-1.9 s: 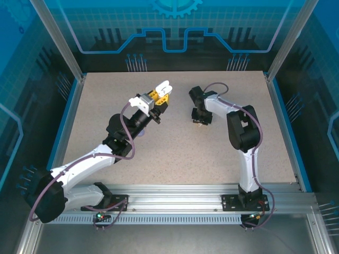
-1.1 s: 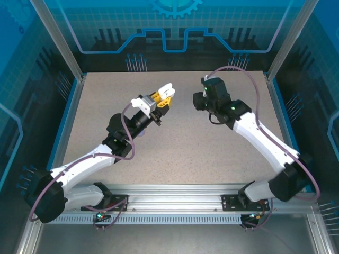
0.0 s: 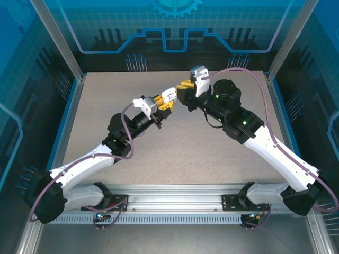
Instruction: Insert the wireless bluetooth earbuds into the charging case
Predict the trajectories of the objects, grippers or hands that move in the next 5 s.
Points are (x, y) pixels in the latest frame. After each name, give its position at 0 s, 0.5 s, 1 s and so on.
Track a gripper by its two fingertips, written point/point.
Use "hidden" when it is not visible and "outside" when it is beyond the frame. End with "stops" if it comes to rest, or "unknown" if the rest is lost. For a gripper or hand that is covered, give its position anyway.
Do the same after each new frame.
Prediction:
white earbud: hidden hidden hidden (172, 94) (174, 94) (173, 95) (173, 96) (173, 98) (189, 122) (202, 142) (203, 143)
robot's right gripper: (178, 87)/(182, 84) (174, 88)/(179, 85) (173, 90)/(177, 87) (173, 94)/(177, 91) (175, 93)/(178, 90) (174, 95)/(177, 92) (174, 97)/(177, 94) (174, 100)/(177, 96) (173, 101)/(179, 95) (191, 102)/(202, 97) (203, 128)/(214, 130)

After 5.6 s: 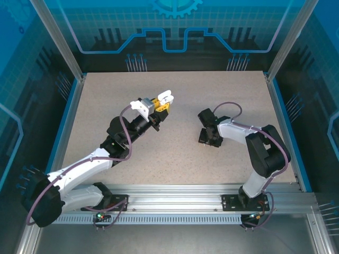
white charging case: (165, 98) (165, 98) (165, 98) (165, 98) (166, 98) (170, 97) (177, 95) (182, 93) stops
robot's left gripper: (165, 100)/(168, 103) (165, 100)/(168, 103) (165, 100)/(168, 103) (165, 100)/(168, 103) (165, 100)/(168, 103) (169, 102)/(172, 105) (178, 96)/(181, 100) (181, 95)/(184, 98) stops
robot's right gripper: (203, 141)/(212, 143) (205, 141)/(212, 143) (205, 141)/(210, 142) (203, 138)/(206, 139) (202, 126)/(206, 127) (202, 78)/(206, 80) (192, 77)/(196, 78) (188, 84)/(192, 85) (187, 87)/(190, 87) stops

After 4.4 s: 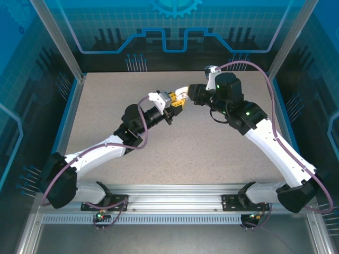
robot's right gripper: (190, 87)/(193, 88) (189, 88)/(193, 88) (185, 89)/(189, 89) (186, 89)/(190, 88) (188, 87)/(192, 86) (190, 86)/(194, 86) (189, 90)/(192, 89) (185, 90)/(191, 89) (185, 88)/(194, 86) (185, 86)/(195, 85) (206, 75)/(216, 76)

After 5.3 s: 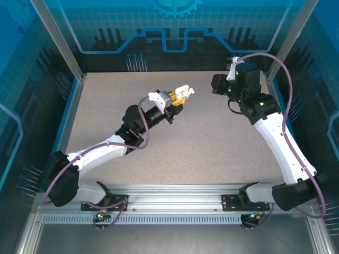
white charging case: (183, 93) (183, 93) (183, 93) (183, 93) (182, 91) (182, 92) (183, 94) (183, 96) (184, 98) (186, 101) (187, 120)
robot's left gripper: (182, 94)/(185, 98) (182, 95)/(185, 98) (182, 95)/(185, 98) (182, 95)/(185, 98) (181, 94)/(184, 97) (182, 94)/(185, 98) (182, 95)/(185, 98) (185, 99)/(188, 102) (185, 98)/(187, 102) (184, 99)/(187, 102) (186, 124)/(188, 124)
robot's right gripper: (214, 78)/(216, 79) (198, 86)/(198, 86) (192, 89)/(192, 89) (193, 91)/(193, 91) (191, 92)/(191, 92) (190, 95)/(190, 95) (200, 76)/(200, 76) (182, 76)/(182, 76) (186, 86)/(186, 86) (201, 89)/(205, 89) (212, 115)/(220, 117)

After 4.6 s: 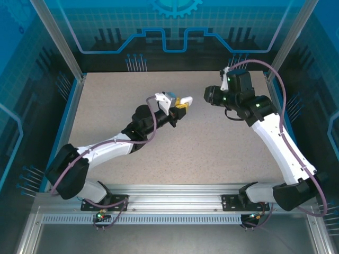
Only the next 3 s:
white charging case: (186, 101) (188, 124) (186, 125) (184, 126) stops
robot's left gripper: (184, 101)/(187, 104) (186, 125)/(189, 125) (180, 126)/(186, 125) (151, 112)/(166, 110) (111, 118)/(131, 120) (112, 125)/(130, 126) (112, 117)/(129, 117)
robot's right gripper: (207, 93)/(213, 94) (213, 115)/(221, 118) (216, 114)/(228, 119) (229, 110)/(248, 118) (231, 124)/(250, 126) (222, 120)/(240, 119) (220, 119)/(238, 117)

